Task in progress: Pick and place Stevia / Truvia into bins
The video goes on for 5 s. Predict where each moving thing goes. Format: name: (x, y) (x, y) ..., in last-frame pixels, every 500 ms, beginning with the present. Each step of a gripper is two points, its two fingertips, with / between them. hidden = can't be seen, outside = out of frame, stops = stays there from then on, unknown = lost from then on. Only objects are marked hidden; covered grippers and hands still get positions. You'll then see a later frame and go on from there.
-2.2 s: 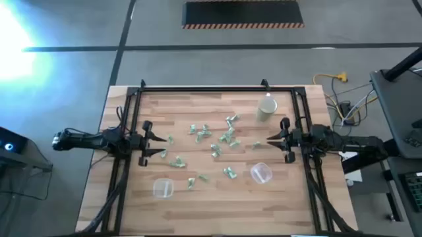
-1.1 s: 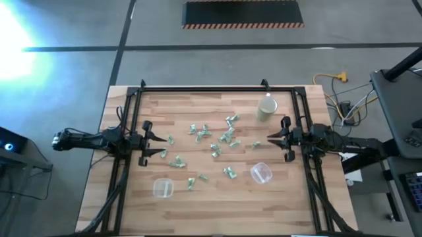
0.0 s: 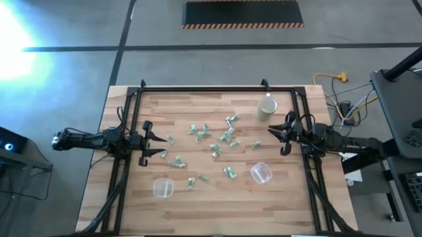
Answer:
robot's left gripper: (168, 142)/(167, 149) (168, 142)/(167, 149) (168, 142)/(167, 149) (167, 141)/(166, 148) (166, 136)/(166, 143) (156, 127)/(158, 135) (155, 124)/(157, 132) (177, 123)/(179, 131) (193, 121)/(195, 128) (181, 122)/(183, 128) (173, 126)/(174, 132)
robot's right gripper: (268, 129)/(268, 127) (268, 129)/(268, 127) (268, 129)/(268, 127) (268, 129)/(268, 127) (269, 128)/(269, 126) (279, 126)/(279, 124) (280, 122)/(280, 120) (261, 124)/(261, 121) (253, 129)/(253, 127) (249, 134)/(249, 132) (247, 135)/(247, 133)

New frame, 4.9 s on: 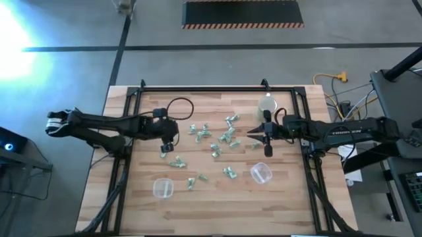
green sweetener packet: hidden hidden hidden hidden hidden (171, 140) hidden hidden (180, 138) hidden hidden
robot's left gripper: (175, 126)/(176, 132) (172, 133)/(172, 139) (171, 136)/(171, 142) (171, 135)/(170, 141) (171, 133)/(171, 139) (166, 132)/(166, 138) (169, 135)/(170, 141) (178, 136)/(178, 142) (178, 135)/(179, 140) stops

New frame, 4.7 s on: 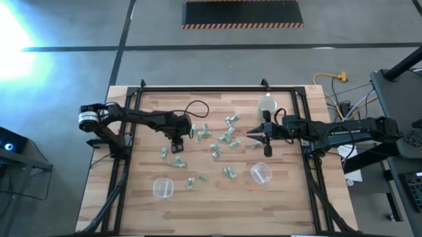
robot's left gripper: (180, 136)/(181, 141) (181, 138)/(181, 139) (179, 137)/(179, 137) (174, 155)/(174, 155) (170, 178)/(170, 178) (166, 187)/(166, 187) (166, 186)/(166, 189) (169, 180)/(169, 183) (175, 156)/(175, 160) (176, 142)/(177, 146) (176, 141)/(177, 145)
robot's right gripper: (247, 136)/(247, 133) (247, 136)/(247, 133) (246, 135)/(246, 133) (246, 135)/(246, 133) (246, 135)/(246, 132) (246, 134)/(246, 132) (246, 133)/(246, 131) (247, 144)/(246, 142) (254, 145)/(253, 143) (257, 148)/(257, 146) (257, 147)/(257, 145)

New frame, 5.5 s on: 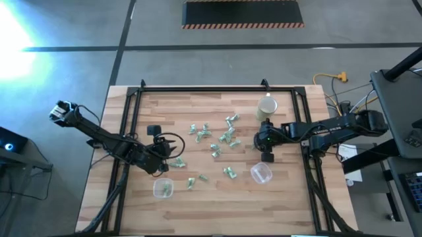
green sweetener packet: (256, 145) hidden hidden hidden hidden (254, 150) (257, 159) (257, 165) (258, 170) (258, 175) (258, 175)
robot's left gripper: (175, 141)/(176, 145) (175, 140)/(176, 144) (175, 140)/(176, 144) (175, 140)/(176, 144) (175, 140)/(176, 144) (175, 140)/(176, 144) (175, 140)/(176, 144) (176, 140)/(177, 144) (176, 140)/(177, 144) (174, 145)/(175, 149) (162, 145)/(163, 148)
robot's right gripper: (256, 147)/(256, 142) (255, 149)/(255, 144) (254, 146)/(254, 144) (254, 145)/(254, 145) (254, 145)/(254, 145) (253, 146)/(253, 146) (261, 166)/(261, 166) (261, 173)/(261, 173) (260, 173)/(260, 170) (257, 172)/(256, 169) (251, 163)/(251, 161)

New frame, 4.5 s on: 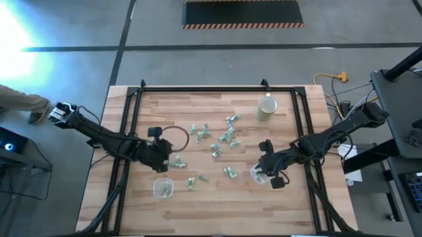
robot's left gripper: (173, 145)/(174, 149) (162, 144)/(163, 148) (163, 146)/(164, 150) (163, 147)/(163, 150) (163, 147)/(164, 150) (171, 147)/(171, 151) stops
robot's right gripper: (256, 172)/(255, 169) (252, 163)/(251, 161) stops

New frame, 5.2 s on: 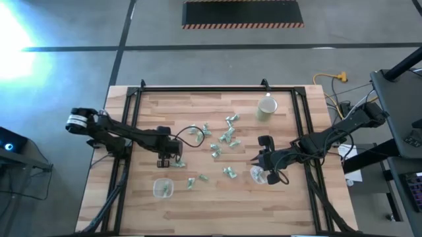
robot's left gripper: (169, 146)/(169, 152) (168, 148)/(168, 153) (169, 150)/(169, 151) (175, 149)/(174, 151) (165, 153)/(165, 155) (164, 153)/(164, 156) (164, 152)/(165, 158) (164, 153)/(165, 155) (167, 153)/(167, 154) (169, 152)/(169, 153) (168, 164)/(168, 164)

